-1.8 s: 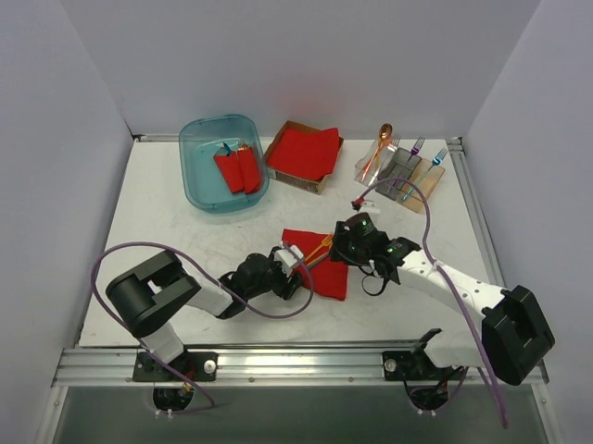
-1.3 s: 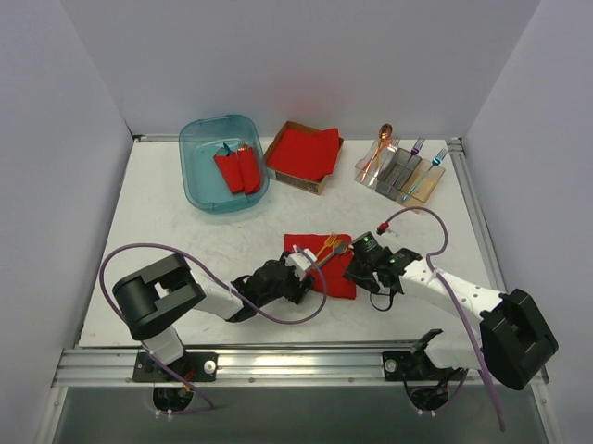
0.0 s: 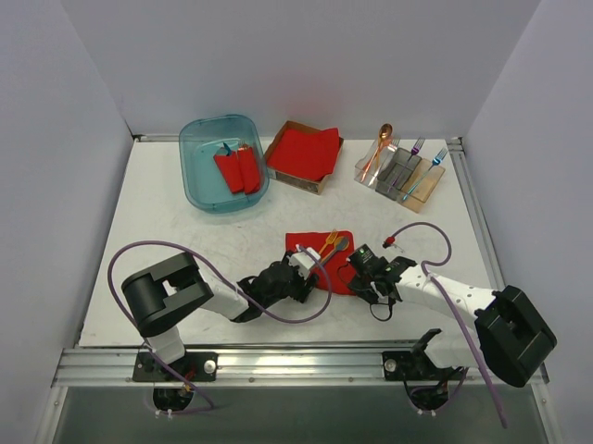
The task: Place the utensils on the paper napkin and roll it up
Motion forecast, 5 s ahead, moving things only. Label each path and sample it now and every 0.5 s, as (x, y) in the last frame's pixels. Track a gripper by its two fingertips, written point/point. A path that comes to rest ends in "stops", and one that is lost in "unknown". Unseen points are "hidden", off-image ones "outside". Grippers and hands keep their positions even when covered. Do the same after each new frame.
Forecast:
red paper napkin: (322, 262) (322, 262) (322, 262) (321, 261) (317, 258) (314, 256) (313, 256) stops
robot's right gripper: (352, 289)/(360, 294) (357, 290)/(364, 295) (350, 286)/(356, 290) (353, 288)/(355, 290) (341, 267)/(343, 268) (329, 255)/(333, 256) (327, 252)/(331, 253) (323, 248)/(327, 249) stops

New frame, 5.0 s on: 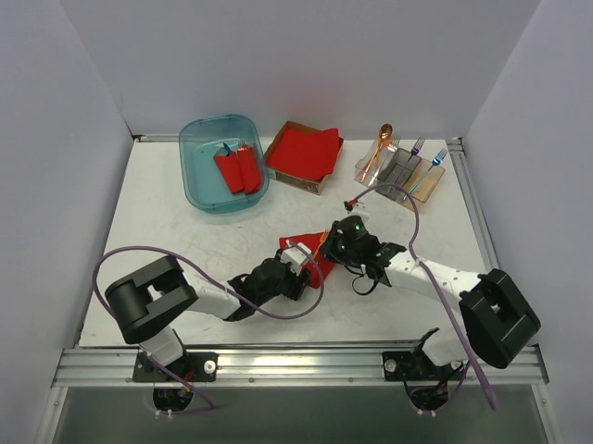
robot's left gripper: (295, 268)/(309, 280) (296, 269)/(309, 281) (296, 269)/(309, 281) (295, 265)/(309, 277) (294, 262)/(308, 273) (304, 256)/(315, 266) (304, 265)/(314, 275) stops
robot's right gripper: (320, 249)/(323, 249) (312, 245)/(315, 246) (306, 244)/(310, 245) (304, 246)/(307, 247) (302, 246)/(305, 247) (302, 246)/(305, 247) (301, 248)/(304, 249) (299, 249)/(304, 249) (292, 239)/(302, 240) (312, 232)/(326, 234) (322, 254)/(324, 254)

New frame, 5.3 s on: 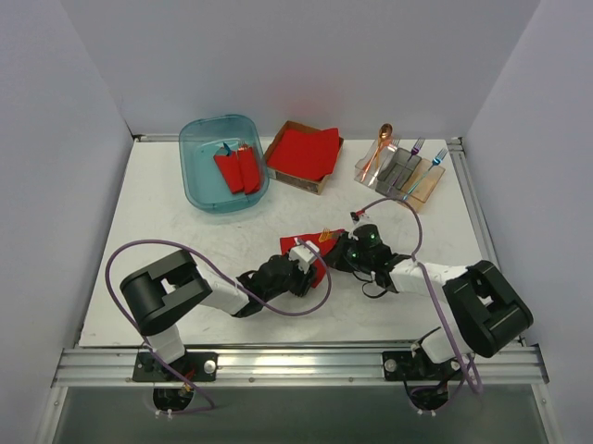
robot's left gripper: (307, 269)/(317, 278) (307, 270)/(317, 279) (308, 271)/(317, 280) (308, 272)/(317, 282) (308, 273)/(317, 282) (309, 275)/(318, 284) (309, 276)/(319, 285) (308, 275)/(318, 286) (295, 252)/(305, 260) (278, 243)/(287, 246) (237, 246)/(266, 242)
robot's right gripper: (323, 259)/(325, 260) (325, 264)/(328, 265) (333, 250)/(336, 251) (342, 247)/(344, 248) (352, 239)/(355, 239) (349, 231)/(352, 232) (322, 254)/(325, 254) (310, 263)/(313, 263) stops

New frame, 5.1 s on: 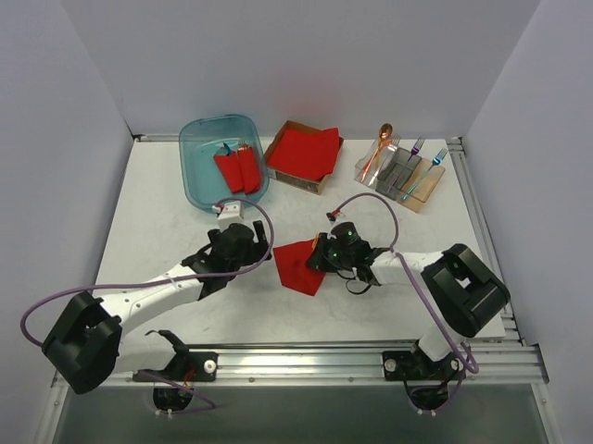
robot's left gripper: (238, 249)/(267, 244) (257, 248)/(277, 245) (263, 253)/(279, 250) (265, 252)/(277, 250) (272, 251)/(278, 251) (274, 253)/(274, 253) (274, 253)/(274, 253) (282, 250)/(282, 250) (288, 248)/(288, 248) stops

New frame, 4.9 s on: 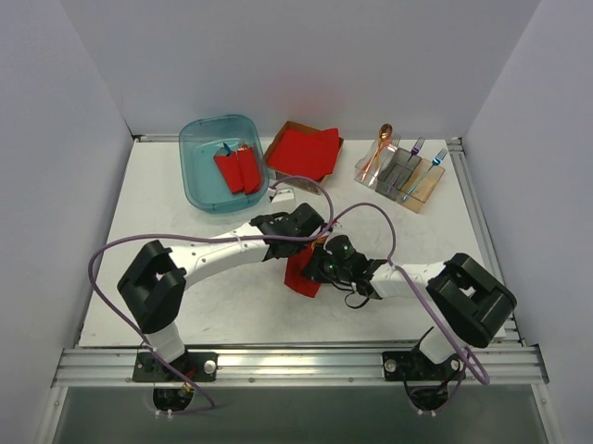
red paper napkin: (307, 265) (307, 265) (307, 265) (307, 266) (307, 266) (307, 266) (309, 266) (312, 265) (315, 265) stops
robot's left gripper: (290, 245)/(290, 245) (288, 248)/(288, 248) (288, 249)/(288, 249) (289, 246)/(289, 246) (293, 251)/(293, 251) (295, 254)/(295, 254) (304, 246)/(304, 246) (305, 248)/(305, 248) (308, 247)/(308, 247) stops
robot's right gripper: (301, 273)/(304, 273) (302, 276)/(305, 276) (304, 282)/(307, 282) (301, 286)/(304, 286) (301, 285)/(304, 285) (299, 284)/(302, 284) (299, 284)/(302, 284) (299, 284)/(302, 284) (300, 284)/(303, 284) (305, 284)/(309, 284) (309, 282)/(319, 283)

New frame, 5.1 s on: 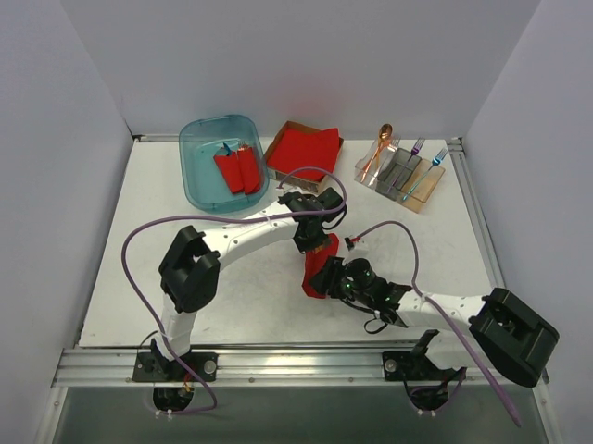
robot's left gripper: (310, 248)/(310, 248) (311, 247)/(311, 247) (313, 249)/(313, 249) (315, 246)/(315, 246) (318, 248)/(318, 248) (316, 248)/(332, 241) (300, 238)/(316, 233) (294, 259)/(302, 258) (309, 256)/(319, 257) (311, 263)/(319, 264) (312, 265)/(320, 266)
robot's right gripper: (309, 280)/(322, 281) (302, 276)/(321, 277) (301, 272)/(319, 271) (305, 267)/(318, 267) (313, 266)/(318, 266) (318, 272)/(320, 272) (320, 272)/(322, 273) (321, 272)/(323, 272) (322, 272)/(324, 272) (323, 271)/(326, 271) (326, 264)/(333, 266)

